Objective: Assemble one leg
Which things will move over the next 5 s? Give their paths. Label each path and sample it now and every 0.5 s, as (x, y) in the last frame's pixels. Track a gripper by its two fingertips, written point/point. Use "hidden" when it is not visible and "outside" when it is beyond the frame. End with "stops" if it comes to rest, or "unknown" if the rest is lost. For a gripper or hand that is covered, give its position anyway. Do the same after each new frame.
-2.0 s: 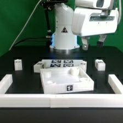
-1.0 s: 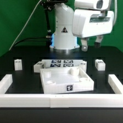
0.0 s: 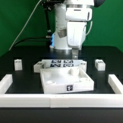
white square tabletop: (66, 79) (66, 79) (66, 79) (66, 80) (67, 80) (69, 81) (79, 82) (86, 85) (89, 86) stops
gripper: (75, 59)/(75, 56) (67, 67)/(63, 63) (66, 75)/(61, 69) (65, 76)/(62, 70) (63, 73)/(63, 72) (64, 73)/(64, 72) (78, 74)/(78, 74) (89, 78)/(89, 77) (89, 80)/(88, 75) (90, 81)/(87, 74) (90, 68)/(92, 63)

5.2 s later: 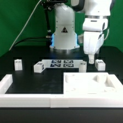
white table leg: (100, 65) (100, 65) (100, 65) (100, 65) (100, 65) (100, 65) (100, 65) (100, 65) (100, 65) (101, 62) (103, 57)
gripper: (92, 63)/(95, 59) (91, 63)/(97, 59) (91, 61)/(105, 59) (94, 61)/(110, 60) (93, 61)/(108, 60) (92, 60)/(107, 60) (92, 62)/(106, 62) (92, 64)/(106, 64) (96, 64)/(103, 64) (96, 63)/(103, 63) (99, 52)/(106, 51)

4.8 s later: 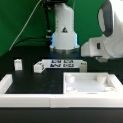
white table leg: (102, 57) (105, 56) (106, 56) (107, 55) (108, 55) (112, 60) (110, 61) (109, 69) (108, 70) (109, 72) (111, 75)
gripper: (98, 55)/(105, 55) (101, 55)/(108, 55) (101, 53)/(109, 53) (105, 53)/(113, 52) (104, 54)/(112, 53) (106, 58)/(114, 56) (104, 60)/(112, 59) (102, 68)/(111, 66) (101, 68)/(110, 67) (101, 70)/(110, 69) (104, 71)/(113, 70)

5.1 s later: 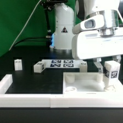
white table leg: (111, 75) (112, 77) stops
gripper: (104, 72)/(113, 71) (104, 75)/(112, 73) (100, 75)/(116, 73) (99, 71)/(118, 68) (98, 67)/(118, 64) (101, 68)/(120, 63) (101, 70)/(120, 65) (105, 69)/(116, 66) (106, 69)/(115, 67) (108, 68)/(119, 69) (111, 67)/(119, 71)

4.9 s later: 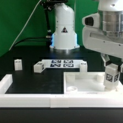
gripper: (110, 67)/(119, 70) (108, 66)/(122, 72) (104, 68)/outside (104, 72)/outside (109, 72)/(120, 68) (109, 71)/(118, 68) (107, 70)/(118, 71) (108, 69)/(116, 72) (108, 68)/(119, 73) (101, 70)/outside (101, 73)/(122, 69)

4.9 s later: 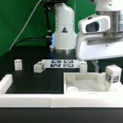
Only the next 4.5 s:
gripper: (101, 72)/outside (105, 73)/(119, 70) (107, 72)/(117, 70) (106, 71)/(116, 72) (107, 70)/(115, 73) (110, 69)/(115, 74) (108, 68)/(122, 76) (102, 71)/outside (100, 74)/outside (106, 74)/(116, 73)

